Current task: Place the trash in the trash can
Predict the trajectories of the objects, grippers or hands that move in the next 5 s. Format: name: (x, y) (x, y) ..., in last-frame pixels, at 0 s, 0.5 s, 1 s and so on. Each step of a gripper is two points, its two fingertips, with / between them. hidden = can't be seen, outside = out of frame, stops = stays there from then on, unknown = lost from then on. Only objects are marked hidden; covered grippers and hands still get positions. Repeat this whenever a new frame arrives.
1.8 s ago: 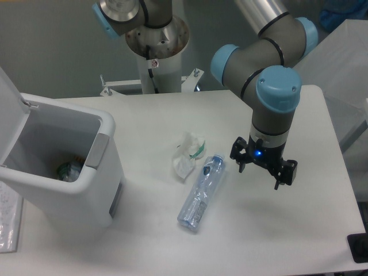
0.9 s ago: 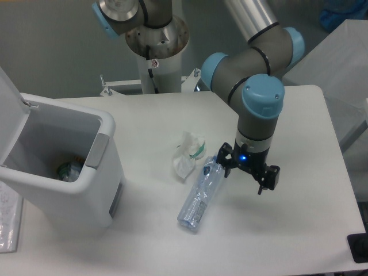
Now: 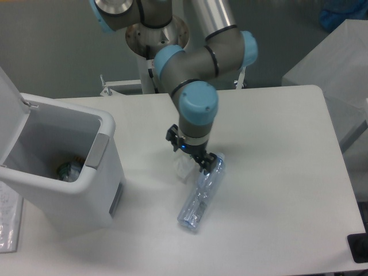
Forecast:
crumpled white and green wrapper: (189, 155) (189, 157) (189, 159) (189, 169) (182, 178) (158, 181) (114, 162) (59, 135) (55, 151) hidden hidden
gripper: (201, 168)/(177, 149) (187, 158)/(167, 140) (178, 151)/(178, 151) (181, 154)/(181, 154) (172, 167)/(172, 167) (145, 169)/(145, 169) (105, 155)/(105, 155) (48, 112)/(48, 112) (48, 126)/(18, 97) (105, 147)/(67, 118) (193, 194)/(155, 173)

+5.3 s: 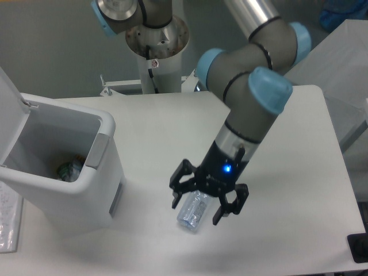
clear plastic bottle: (201, 193) (201, 193) (201, 193) (201, 193) (201, 193) (200, 194) (197, 197) (193, 209) (181, 211) (128, 188) (95, 164)
gripper: (215, 223)/(177, 208) (206, 230)/(171, 219) (209, 217)/(177, 205) (208, 219)/(177, 207) (203, 221)/(174, 209) (200, 221)/(180, 214) (200, 226)/(182, 221) (203, 232)/(181, 226) (197, 227)/(171, 218) (140, 204)/(109, 185) (108, 182)/(78, 157)

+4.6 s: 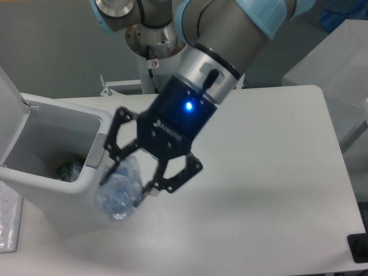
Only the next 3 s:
clear plastic bottle: (121, 185) (91, 161) (60, 143) (42, 139) (45, 144) (70, 169) (74, 172)
gripper: (132, 199)/(101, 179) (105, 180)/(75, 155) (71, 154)/(41, 128) (38, 159)/(12, 133) (44, 160)/(22, 133) (62, 160)/(31, 121) (138, 171)/(98, 137)

